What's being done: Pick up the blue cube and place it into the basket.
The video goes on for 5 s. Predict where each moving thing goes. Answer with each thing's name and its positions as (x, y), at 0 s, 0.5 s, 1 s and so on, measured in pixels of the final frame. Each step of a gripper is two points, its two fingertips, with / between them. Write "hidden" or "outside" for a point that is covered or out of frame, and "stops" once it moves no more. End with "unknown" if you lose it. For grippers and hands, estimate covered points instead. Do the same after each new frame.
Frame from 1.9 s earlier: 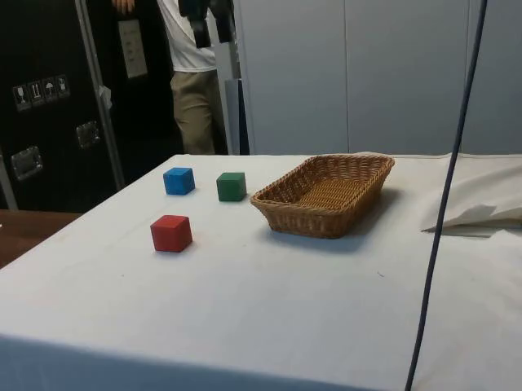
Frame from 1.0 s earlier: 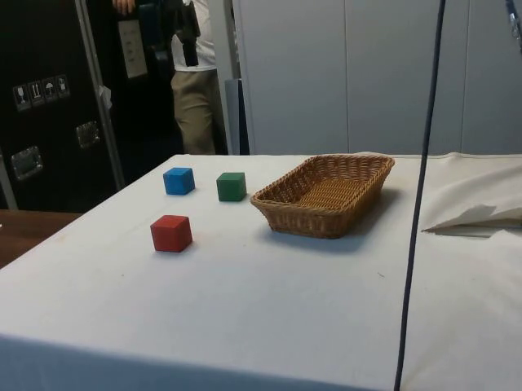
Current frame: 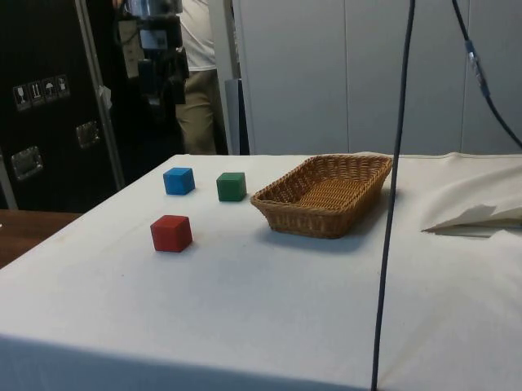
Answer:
blue cube: (179, 181) (179, 181) (179, 181) (179, 181) (179, 181) (179, 181) (179, 181) (179, 181) (180, 180) (180, 176) (179, 161)
robot gripper: (159, 119)/(179, 103) (160, 130)/(179, 115) (161, 142)/(179, 127) (162, 153)/(179, 139) (168, 158)/(183, 145) (173, 166)/(188, 154) (177, 175)/(191, 163) (176, 181)/(191, 169) (176, 184)/(188, 173) (177, 183)/(186, 172) (175, 167)/(185, 157)

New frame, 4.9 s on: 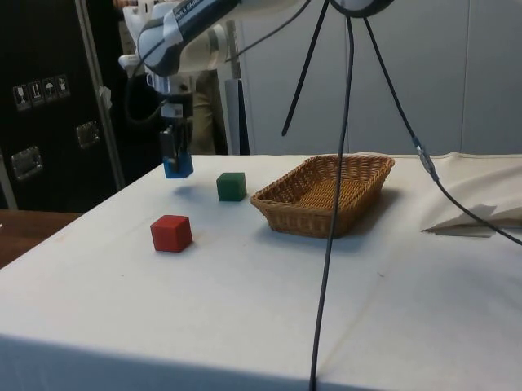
blue cube: (178, 165) (182, 148) (187, 132) (193, 122) (198, 120) (202, 118) (211, 117) (226, 115) (241, 113) (257, 113) (274, 112)
robot gripper: (175, 171)/(184, 160) (179, 153)/(188, 143) (184, 136)/(193, 127) (190, 127)/(199, 118) (195, 125)/(203, 116) (199, 123)/(208, 114) (208, 122)/(216, 113) (223, 120)/(231, 111) (237, 118)/(245, 109) (255, 118)/(262, 109) (271, 118)/(278, 109)

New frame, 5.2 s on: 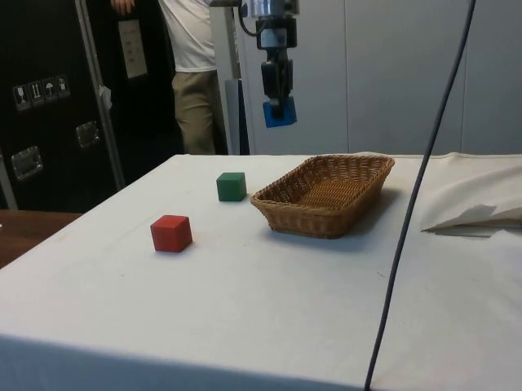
blue cube: (280, 112) (292, 112) (304, 115) (319, 130) (323, 150) (326, 166) (328, 182) (329, 187) stops
robot gripper: (277, 117)/(284, 108) (290, 117)/(296, 108) (303, 120)/(308, 111) (317, 137)/(323, 126) (321, 156)/(328, 145) (323, 173)/(331, 160) (325, 190)/(334, 176) (321, 187)/(333, 172) (316, 178)/(331, 164) (305, 165)/(321, 150) (285, 154)/(301, 139)

